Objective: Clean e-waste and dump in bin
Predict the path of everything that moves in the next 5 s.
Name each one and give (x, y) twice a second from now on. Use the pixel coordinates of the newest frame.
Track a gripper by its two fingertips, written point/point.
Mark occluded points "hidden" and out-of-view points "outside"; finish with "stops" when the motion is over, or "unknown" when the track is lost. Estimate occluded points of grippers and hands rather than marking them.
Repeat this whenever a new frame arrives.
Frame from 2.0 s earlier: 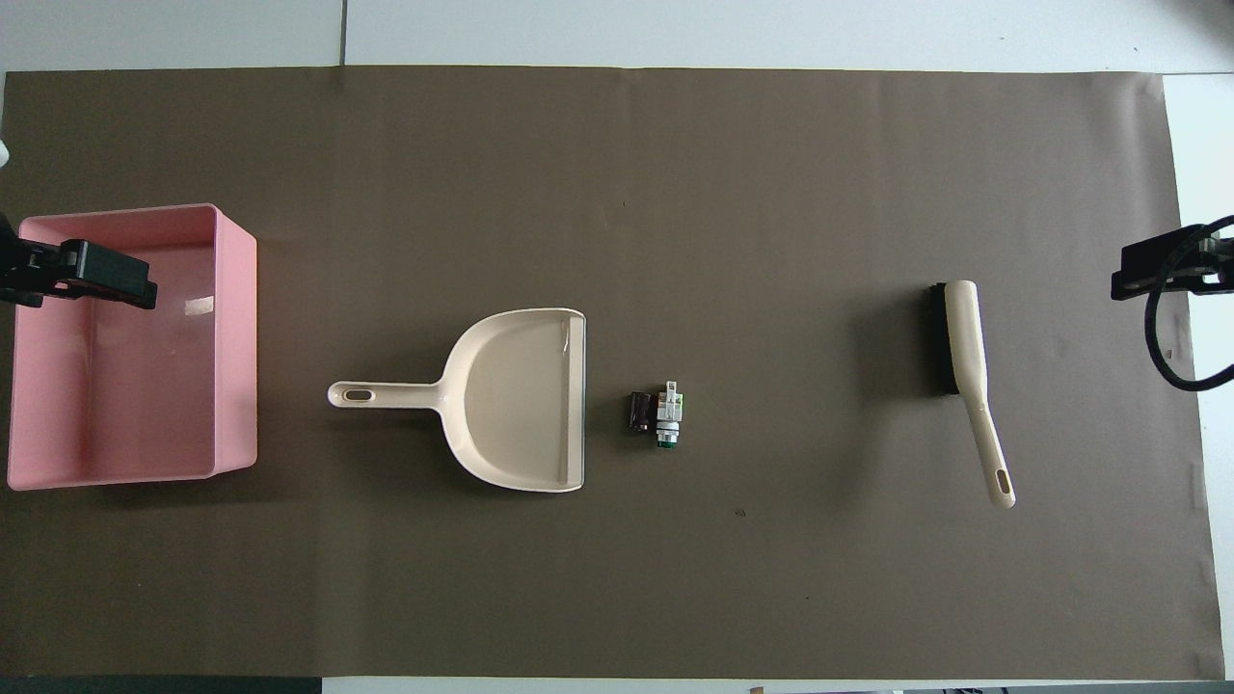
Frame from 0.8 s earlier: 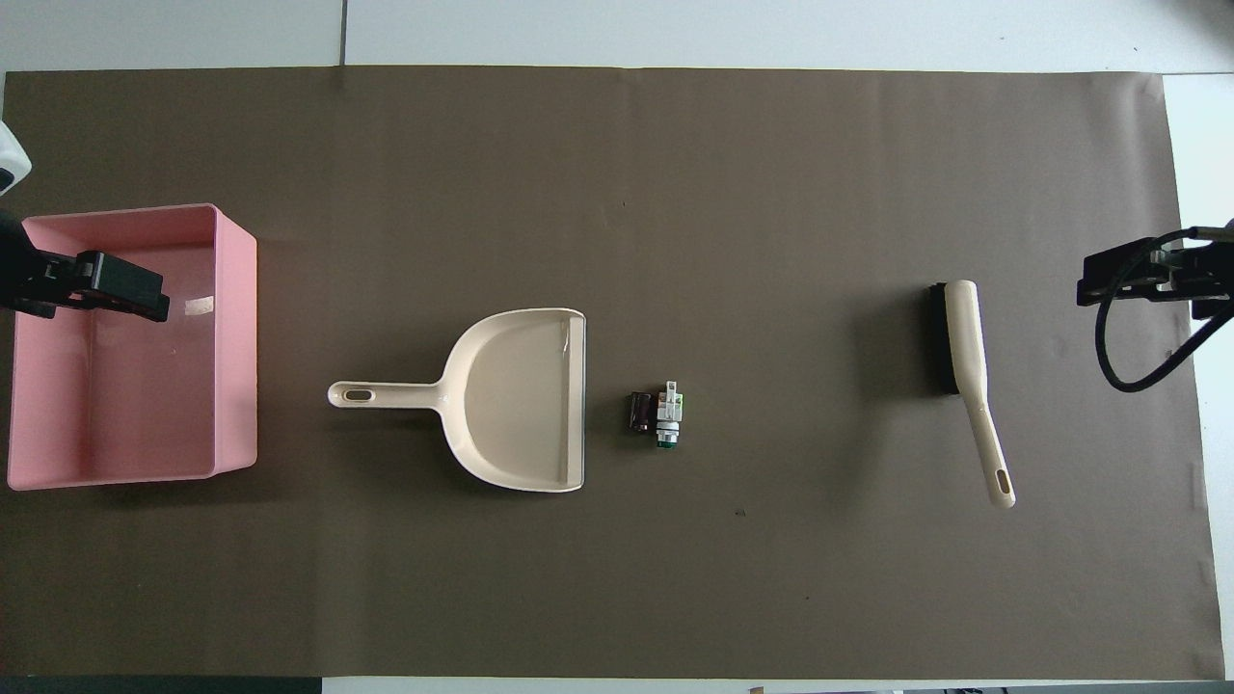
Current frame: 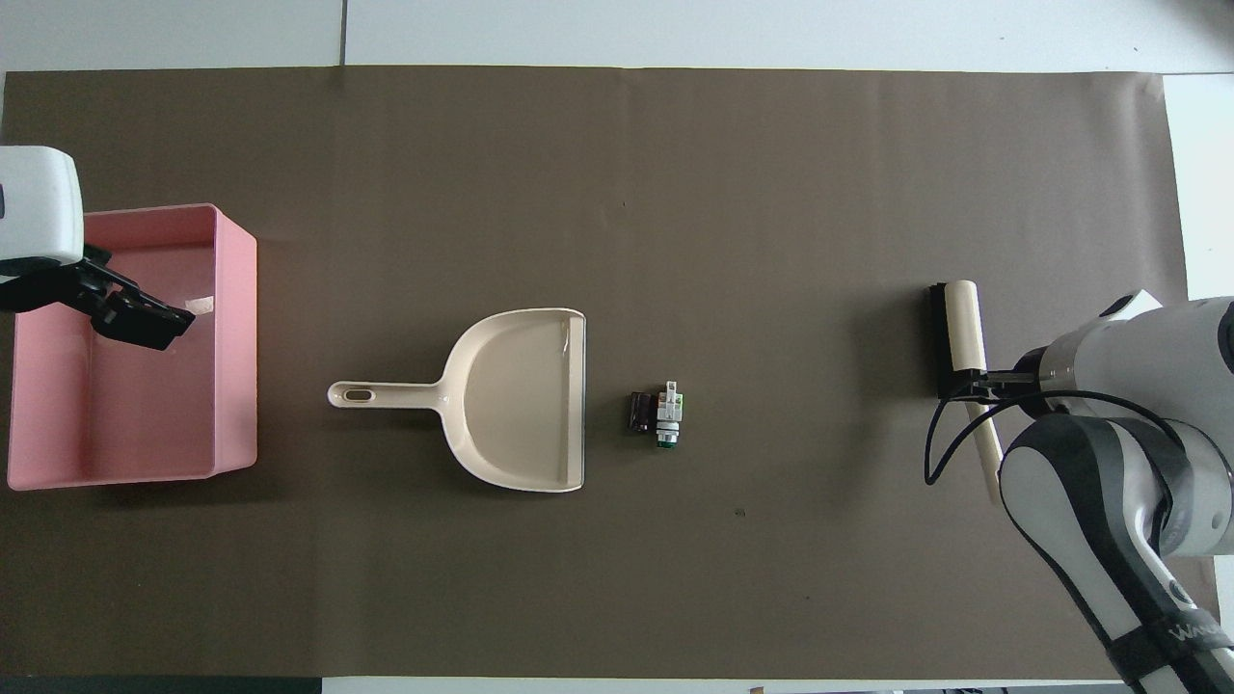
beige dustpan: (490, 399) (490, 399) (490, 399) (490, 399) (490, 399) (490, 399) (482, 384) (460, 380) (475, 390) stops
beige hand brush with black bristles: (970, 382) (970, 382) (970, 382) (972, 382) (938, 368) (837, 389) (771, 437) (736, 466) (686, 478) (570, 473) (531, 463)
black cylindrical capacitor: (642, 411) (642, 411) (642, 411) (642, 411) (642, 411) (642, 411) (642, 411) (642, 411) (628, 410) (517, 408) (471, 404)
green and grey push-button switch: (669, 414) (669, 414) (669, 414) (669, 414) (669, 414) (669, 414) (669, 414) (669, 414) (656, 414) (544, 409) (496, 414)
robot's left gripper: (173, 317)/(92, 259) (281, 349)/(243, 270) (369, 385)/(353, 310) (404, 418)/(397, 349) (407, 429)/(401, 362) (406, 408)/(403, 378) (399, 399)/(397, 373) (370, 389)/(369, 363) (391, 397)/(392, 371) stops
robot's right gripper: (1024, 394)/(948, 389) (1027, 424)/(955, 420) (1021, 430)/(953, 428) (991, 430)/(971, 430) (953, 419)/(932, 418) (850, 442)/(829, 442) (780, 486)/(759, 484) (745, 513)/(725, 512) (704, 526)/(684, 525) (572, 517)/(553, 516) (522, 517)/(501, 516)

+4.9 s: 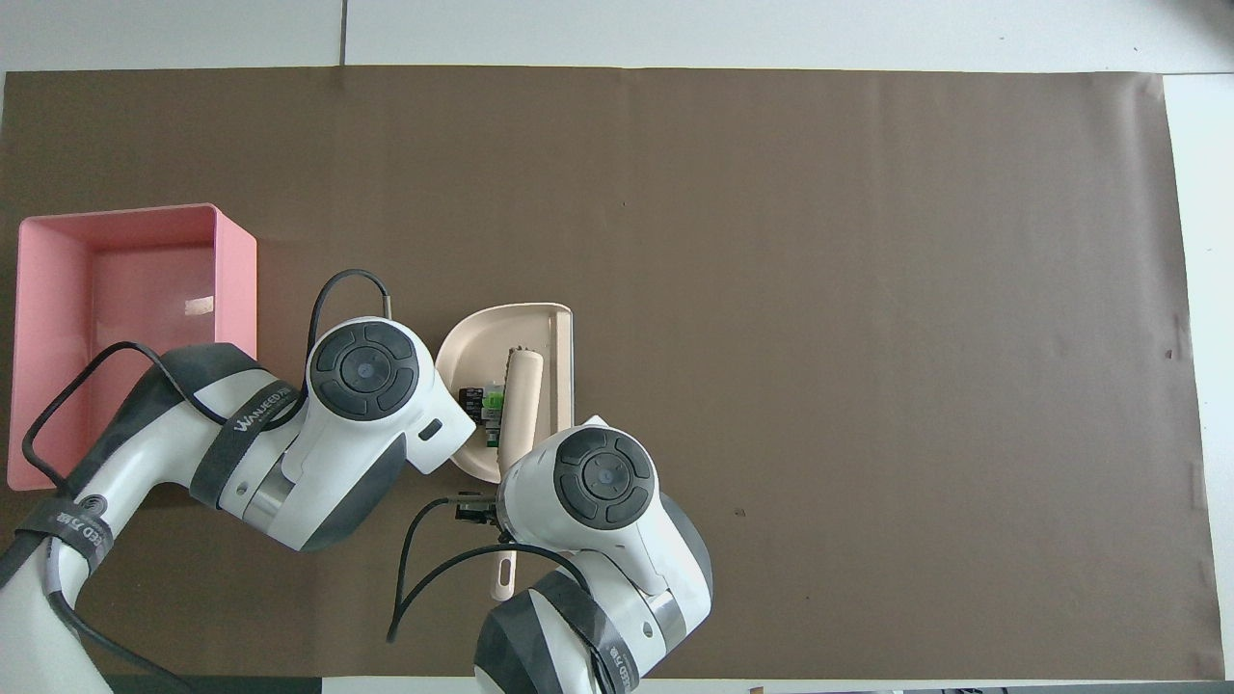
beige dustpan: (480, 393) (483, 388) (472, 377) (437, 363) (369, 354) (253, 343) (130, 321) (7, 347) (0, 357) (0, 348) (0, 333)
beige hand brush with black bristles: (515, 467) (666, 431) (823, 398) (943, 382) (978, 388) (990, 397) (1009, 399) (1002, 401) stops
black cylindrical capacitor: (470, 405) (475, 400) (465, 390) (428, 377) (360, 369) (238, 363) (117, 346) (0, 366) (0, 374) (33, 383) (128, 419)
green and grey push-button switch: (496, 414) (502, 408) (492, 397) (457, 383) (394, 376) (283, 369) (166, 350) (37, 373) (14, 382) (66, 385) (197, 395)
robot's left gripper: (393, 400)/(394, 374) (400, 394)/(400, 368) (386, 383)/(386, 357) (350, 372)/(350, 344) (284, 358)/(285, 329) (140, 360)/(142, 328) (6, 342)/(6, 308) outside outside outside outside
robot's right gripper: (520, 515)/(499, 514) (631, 510)/(608, 508) (847, 449)/(823, 448) (978, 437)/(955, 437) (998, 439)/(977, 440) (1012, 450)/(992, 450) (1030, 451)/(1009, 451) (1024, 452)/(1003, 452) (1030, 452)/(996, 453) (1084, 394)/(1004, 397) (1158, 312)/(1058, 311)

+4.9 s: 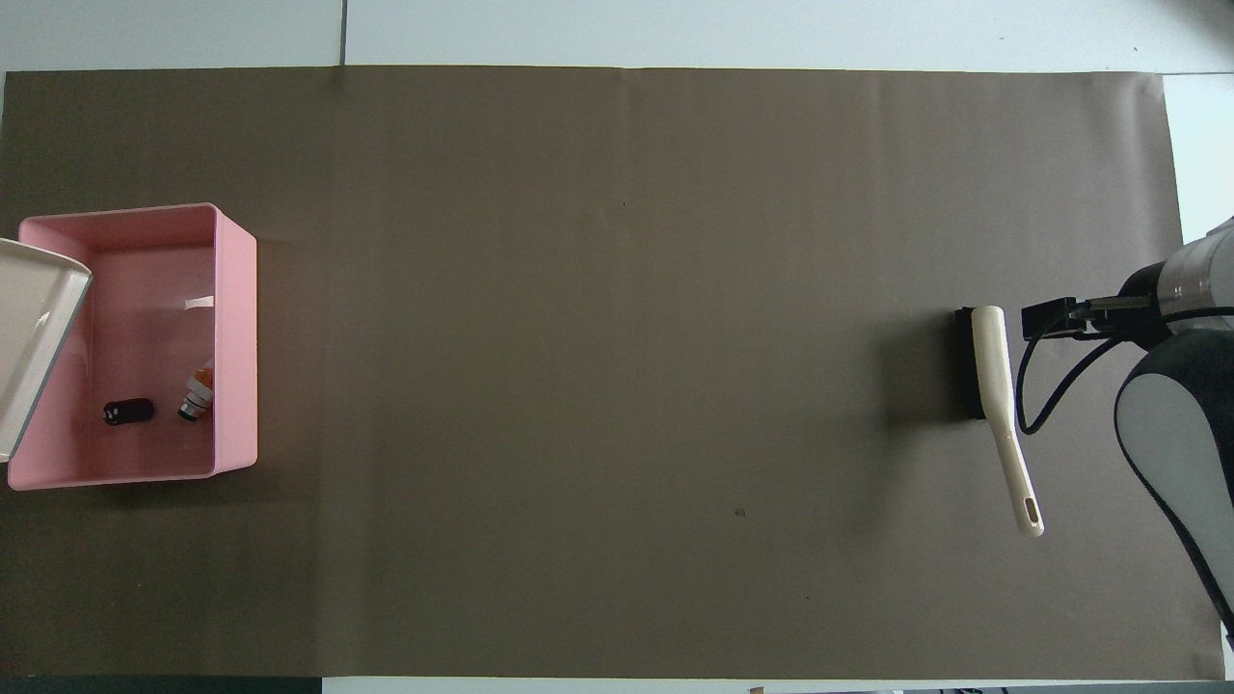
beige dustpan: (0, 339) (0, 314) (0, 293) (0, 272) (83, 281) (319, 324) (429, 354) (472, 360) (492, 376) stops
black cylindrical capacitor: (129, 411) (123, 443) (133, 440) (135, 443) (135, 443) (135, 443) hidden hidden hidden hidden hidden
robot's left gripper: outside outside outside outside outside (217, 313)/(223, 283) (352, 348)/(355, 321) (395, 363)/(395, 336) (412, 387)/(412, 362) (409, 391)/(402, 348) (389, 363)/(354, 321)
robot's right gripper: (1133, 322)/(1037, 323) outside/(1139, 301) outside/(1159, 294) outside/(1157, 301) outside/(1146, 312) outside/(1116, 312) stops

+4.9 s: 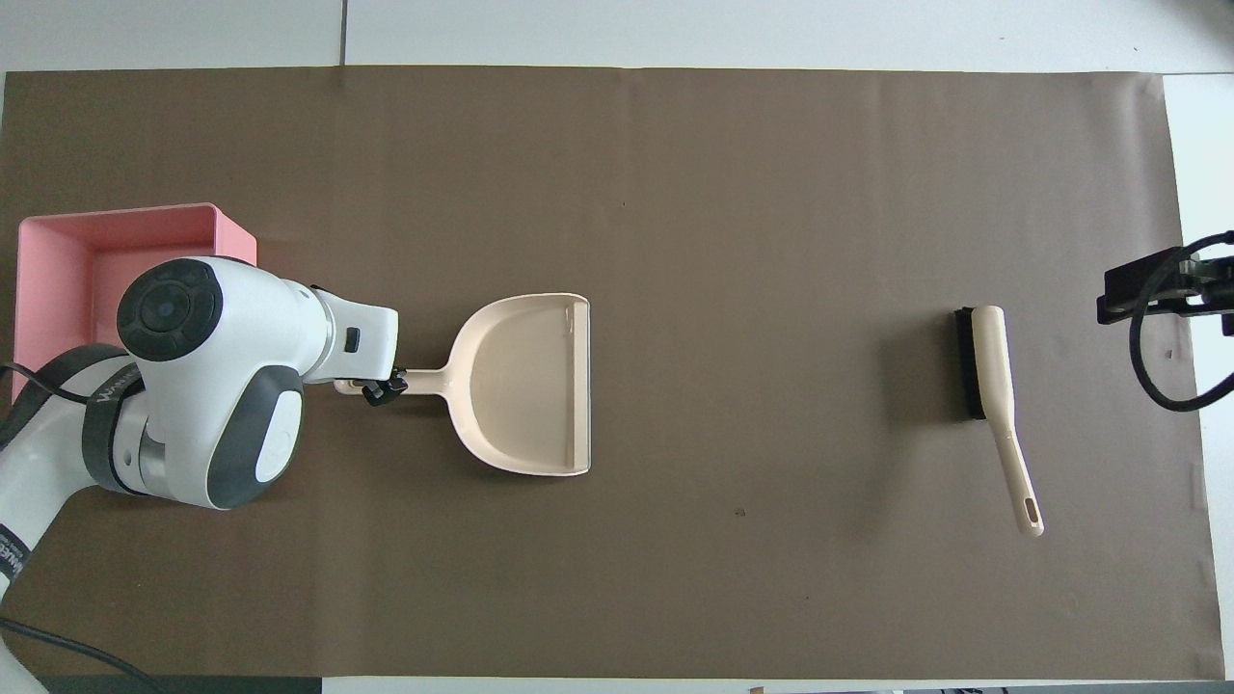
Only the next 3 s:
robot's left gripper: (392, 368)/(360, 325) (302, 345)/(249, 312) (170, 337)/(89, 320) (95, 328)/outside (77, 321)/outside (70, 328)/outside (74, 332)/outside

